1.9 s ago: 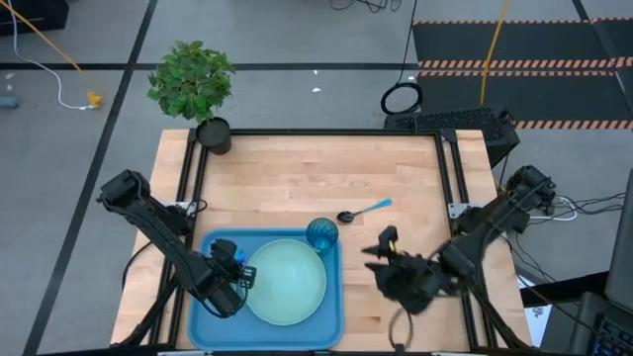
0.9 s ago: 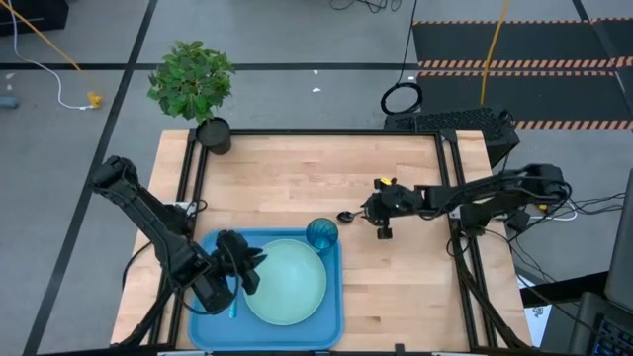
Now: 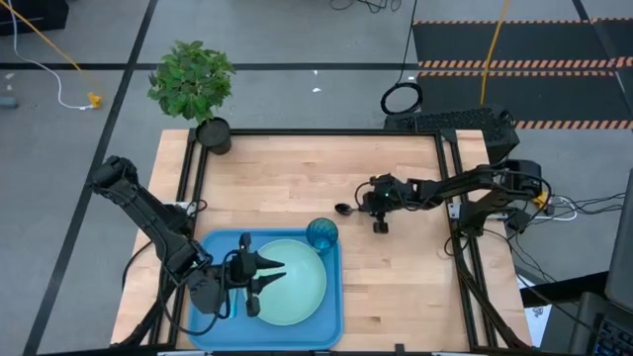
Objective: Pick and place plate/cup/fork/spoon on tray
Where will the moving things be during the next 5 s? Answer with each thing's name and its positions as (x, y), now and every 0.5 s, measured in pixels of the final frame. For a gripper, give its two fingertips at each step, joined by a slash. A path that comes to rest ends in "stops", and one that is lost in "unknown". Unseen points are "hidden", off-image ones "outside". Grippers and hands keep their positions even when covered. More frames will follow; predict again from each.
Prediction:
spoon with blue handle: (360, 207) (355, 192) (353, 199) (346, 218) (329, 242) (322, 245) (321, 246) (318, 250) (312, 257) (306, 267) (306, 279)
robot's left gripper: (285, 265)/(286, 273) (290, 255)/(292, 263) (307, 257)/(309, 269) (322, 240)/(328, 261) (337, 240)/(342, 261) (340, 244)/(342, 256) (342, 248)/(343, 255) (343, 250)/(343, 253) (342, 252)/(343, 256) (319, 274)/(319, 278) (315, 284)/(314, 288)
robot's right gripper: (359, 208)/(359, 208) (357, 188)/(357, 188) (357, 193)/(357, 193) (351, 217)/(351, 217) (332, 240)/(332, 240) (328, 242)/(328, 242) (327, 243)/(327, 243) (327, 243)/(327, 243) (326, 246)/(326, 242) (333, 263)/(330, 250) (318, 283)/(311, 265)

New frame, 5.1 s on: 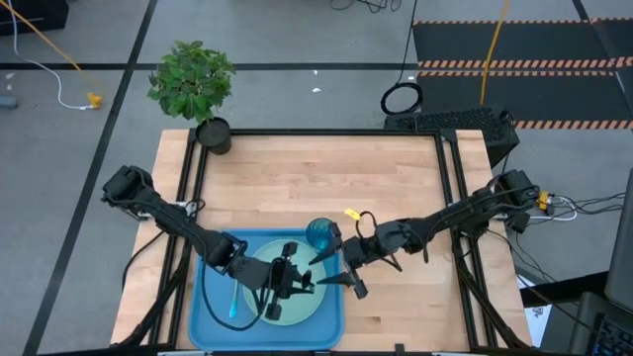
spoon with blue handle: (306, 281) (304, 286) (305, 284) (309, 271) (314, 250) (317, 235) (320, 228) (322, 224) stops
robot's left gripper: (314, 287)/(313, 291) (311, 291)/(310, 295) (311, 292)/(310, 296) (310, 281)/(308, 296) (303, 249)/(307, 262) (310, 233)/(317, 244) (314, 222)/(321, 231) (317, 222)/(321, 226) (318, 215)/(325, 224) stops
robot's right gripper: (316, 282)/(309, 264) (307, 298)/(300, 287) (304, 292)/(304, 291) (304, 276)/(304, 276) (310, 251)/(310, 251) (315, 228)/(315, 228) (319, 224)/(319, 224) (318, 218)/(318, 218) stops

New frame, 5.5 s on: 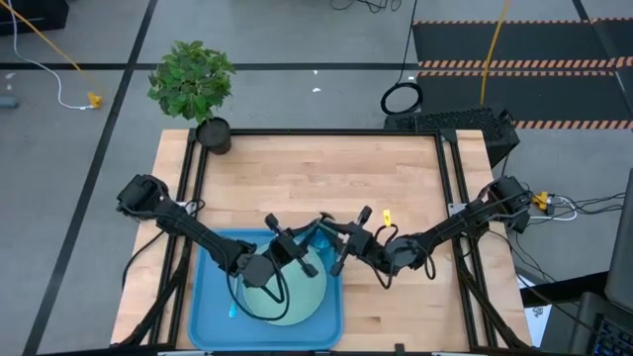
spoon with blue handle: (322, 222) (322, 227) (326, 226) (331, 215) (330, 212) (330, 214) (330, 217) (325, 222) (293, 232) (266, 249) (243, 267)
robot's left gripper: (317, 223)/(319, 225) (321, 227)/(322, 229) (318, 223)/(322, 228) (317, 211)/(325, 222) (319, 208)/(324, 215) (320, 211)/(322, 214) (321, 213)/(322, 215) (319, 220)/(320, 222) (290, 230)/(291, 232) (268, 269)/(269, 270) (243, 282)/(243, 283)
robot's right gripper: (319, 223)/(321, 220) (318, 225)/(319, 223) (322, 218)/(322, 218) (323, 208)/(323, 208) (322, 206)/(322, 206) (320, 209)/(320, 209) (319, 210)/(320, 208) (326, 222)/(330, 216) (334, 236)/(340, 226) (349, 246)/(350, 235) (366, 236)/(366, 226)

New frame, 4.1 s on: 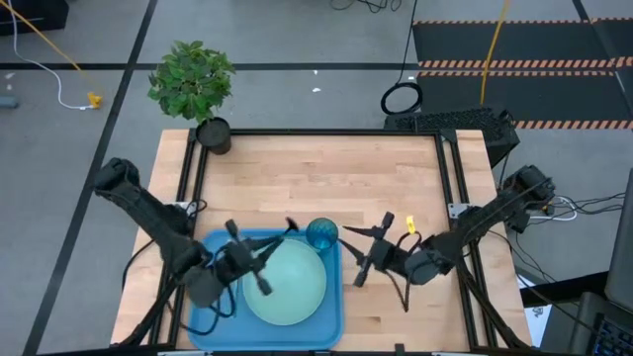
spoon with blue handle: (285, 234) (261, 253) (238, 271) (220, 277) stops
robot's left gripper: (283, 237)/(284, 238) (266, 275)/(266, 277) (235, 280)/(235, 281) (212, 286)/(213, 287) (209, 281)/(210, 281) (215, 283)/(217, 284) (216, 280)/(218, 280) (215, 281)/(221, 282) (232, 261)/(238, 265) (249, 223)/(253, 229) (266, 227)/(266, 227)
robot's right gripper: (338, 237)/(343, 227) (353, 243)/(354, 233) (366, 235)/(367, 225) (366, 235)/(367, 225) (366, 235)/(367, 225) (366, 235)/(367, 225) (366, 235)/(367, 225) (366, 235)/(367, 225) (366, 235)/(367, 225) (366, 229)/(366, 228) (365, 239)/(365, 238)

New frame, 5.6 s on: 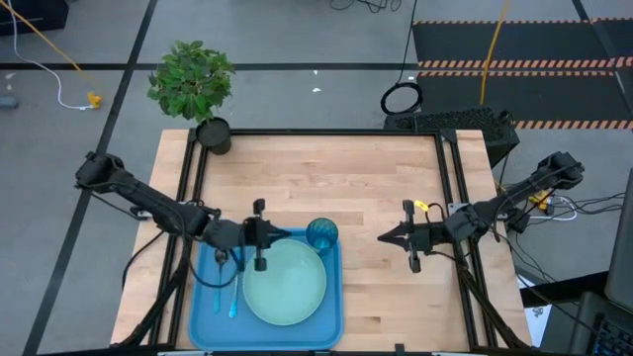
robot's left gripper: (292, 234)/(292, 234) (271, 229)/(271, 230) (265, 221)/(265, 221) (265, 216)/(266, 218) (265, 216)/(266, 218) (265, 216)/(266, 218) (265, 216)/(266, 218) (265, 214)/(266, 216) (265, 214)/(266, 216) (262, 226)/(262, 226) (256, 232)/(256, 232)
robot's right gripper: (377, 238)/(377, 238) (383, 239)/(383, 239) (389, 239)/(389, 239) (391, 234)/(391, 234) (394, 226)/(394, 226) (391, 206)/(391, 206) (396, 199)/(396, 199) (398, 206)/(398, 206) (396, 215)/(396, 215) stops

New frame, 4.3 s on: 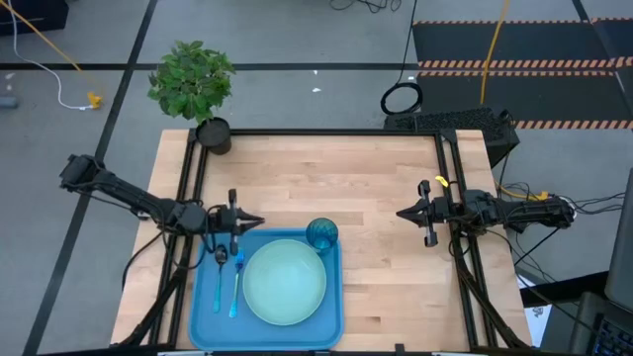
robot's left gripper: (265, 220)/(265, 222) (259, 228)/(259, 228) (251, 226)/(251, 226) (247, 214)/(247, 214) (248, 205)/(248, 206) stops

